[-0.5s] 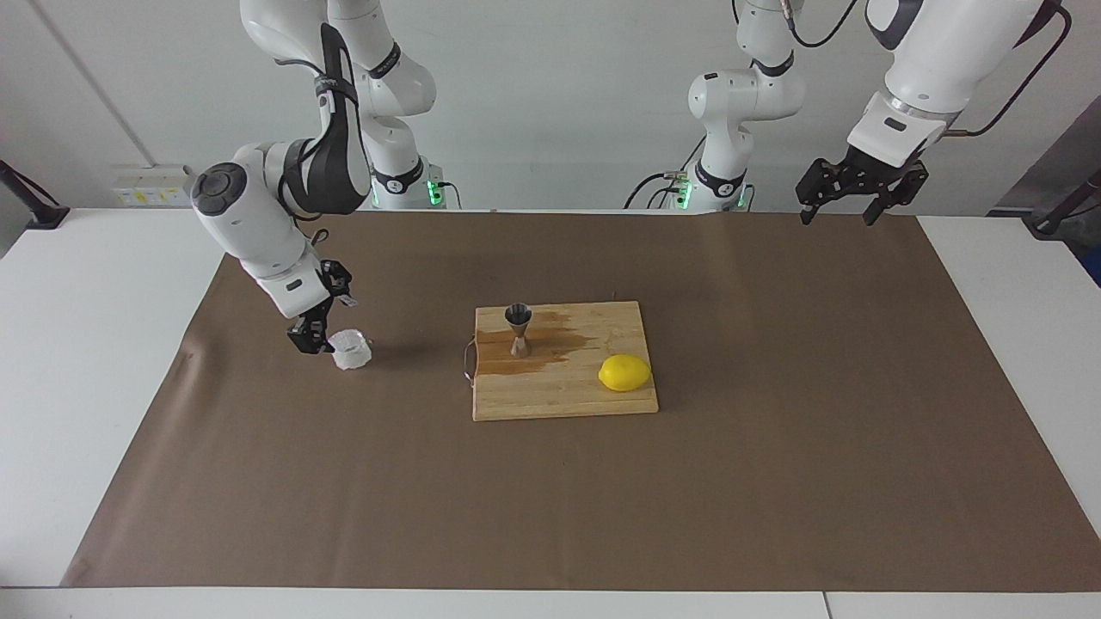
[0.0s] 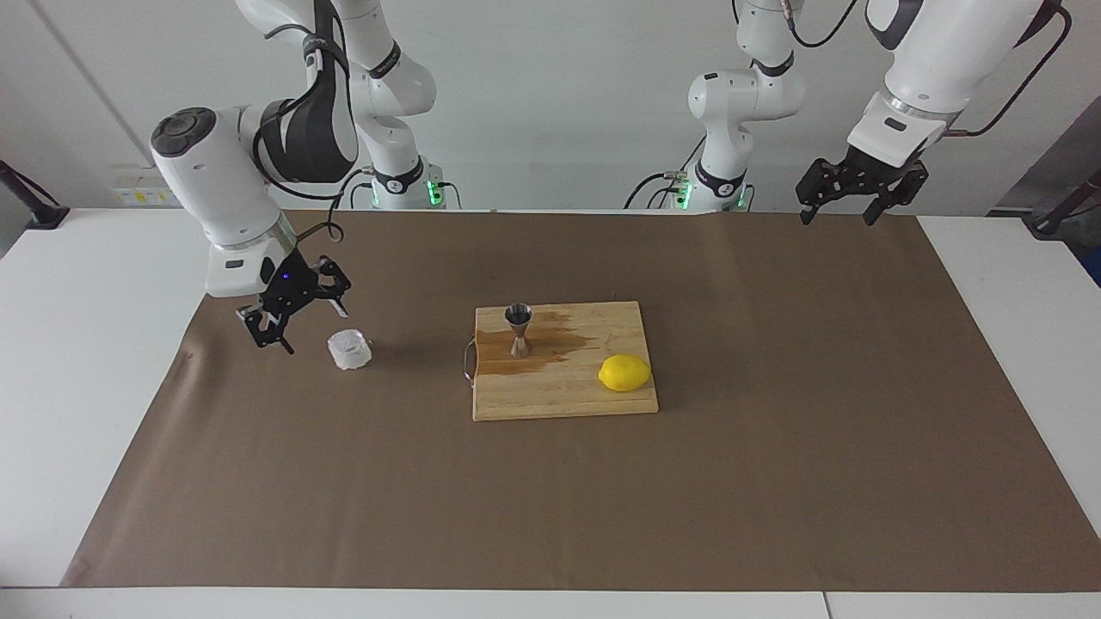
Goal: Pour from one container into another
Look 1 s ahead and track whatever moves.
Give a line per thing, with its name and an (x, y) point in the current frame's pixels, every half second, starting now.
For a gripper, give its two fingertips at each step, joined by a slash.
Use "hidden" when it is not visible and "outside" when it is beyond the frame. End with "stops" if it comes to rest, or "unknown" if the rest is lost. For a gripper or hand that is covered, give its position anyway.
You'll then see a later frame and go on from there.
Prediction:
robot's right gripper: (293, 351)/(341, 316) (271, 296)/(331, 289) (241, 241)/(303, 246)

